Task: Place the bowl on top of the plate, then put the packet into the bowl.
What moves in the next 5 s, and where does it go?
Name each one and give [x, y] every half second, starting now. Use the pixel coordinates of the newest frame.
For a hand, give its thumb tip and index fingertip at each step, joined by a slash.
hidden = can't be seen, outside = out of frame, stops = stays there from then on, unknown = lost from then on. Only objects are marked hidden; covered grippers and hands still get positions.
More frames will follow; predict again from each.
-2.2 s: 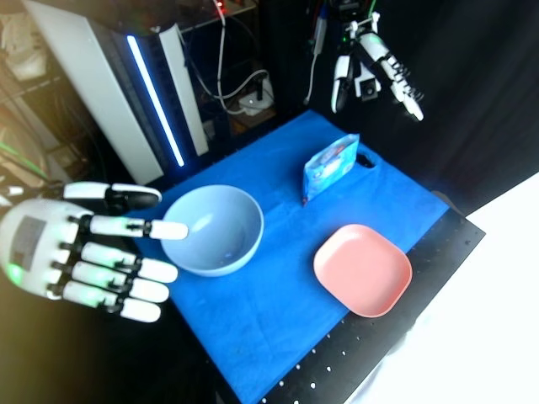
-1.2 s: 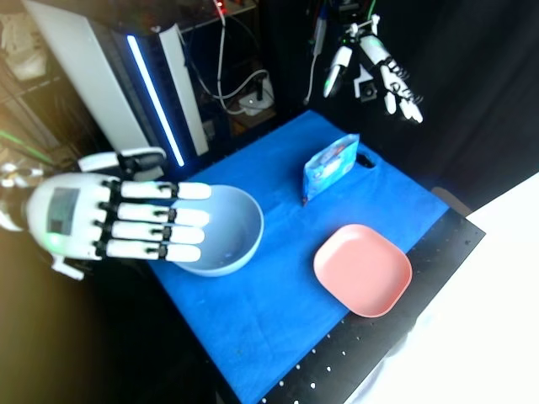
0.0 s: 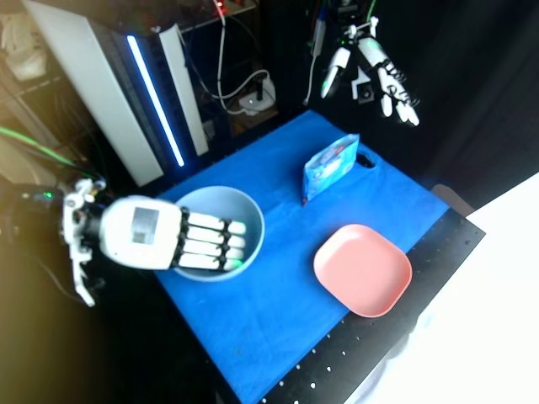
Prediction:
light blue bowl: [214, 233] [215, 238] [201, 244] [210, 238] [212, 231] [215, 231] [217, 230] [214, 236] [212, 240] [221, 234] [238, 230]
left robot hand: [179, 215]/[245, 229] [191, 211]/[229, 233] [206, 197]/[217, 220] [215, 185]/[232, 204] [221, 176]/[243, 200] [214, 171]/[248, 205] [200, 174]/[248, 211] [200, 193]/[239, 212] [203, 205]/[233, 212] [214, 196]/[238, 206] [232, 188]/[252, 202]
right robot hand: [323, 97]/[387, 115] [324, 98]/[388, 117] [325, 102]/[388, 120] [327, 103]/[389, 120] [327, 103]/[390, 121] [327, 103]/[389, 121] [326, 103]/[389, 120] [325, 103]/[387, 120] [323, 103]/[385, 120] [322, 106]/[384, 124] [322, 108]/[383, 126]

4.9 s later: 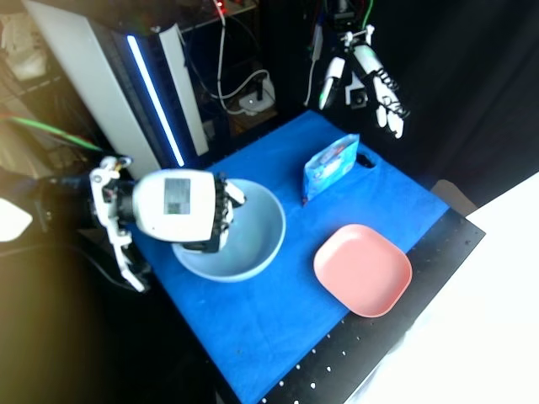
light blue bowl: [228, 230] [279, 232] [330, 234] [361, 257] [373, 250] stops
blue plastic packet: [330, 167] [330, 167] [330, 167] [330, 167] [330, 167] [330, 167] [330, 167] [330, 167] [330, 167] [327, 161] [346, 135]
left robot hand: [222, 189]/[243, 202] [271, 188]/[289, 203] [321, 187]/[334, 204] [349, 208]/[361, 223] [350, 200]/[371, 222] [339, 180]/[403, 205] [305, 166]/[384, 183] [258, 151]/[336, 176] [221, 155]/[283, 180] [215, 159]/[273, 184] [216, 166]/[272, 190]
right robot hand: [322, 108]/[382, 126] [322, 107]/[383, 126] [322, 106]/[384, 126] [323, 109]/[382, 129] [323, 109]/[382, 129] [323, 109]/[383, 129] [321, 113]/[383, 129] [320, 115]/[385, 134] [305, 126]/[362, 150] [316, 140]/[331, 159] [338, 115]/[344, 127]

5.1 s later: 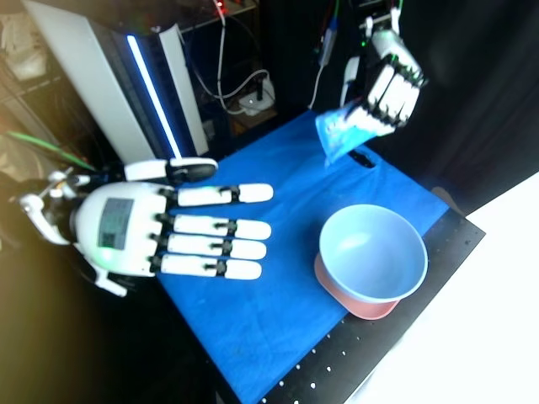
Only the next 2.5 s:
blue plastic packet: [351, 129] [388, 144] [380, 197] [370, 242] [369, 247] [369, 247]
left robot hand: [216, 167]/[272, 192] [216, 169]/[271, 196] [216, 172]/[271, 200] [218, 172]/[273, 201] [215, 175]/[269, 200] [185, 179]/[222, 225]
right robot hand: [343, 108]/[349, 119] [374, 119]/[385, 130] [366, 160]/[398, 182] [355, 180]/[424, 217] [351, 155]/[442, 180] [330, 98]/[410, 136]

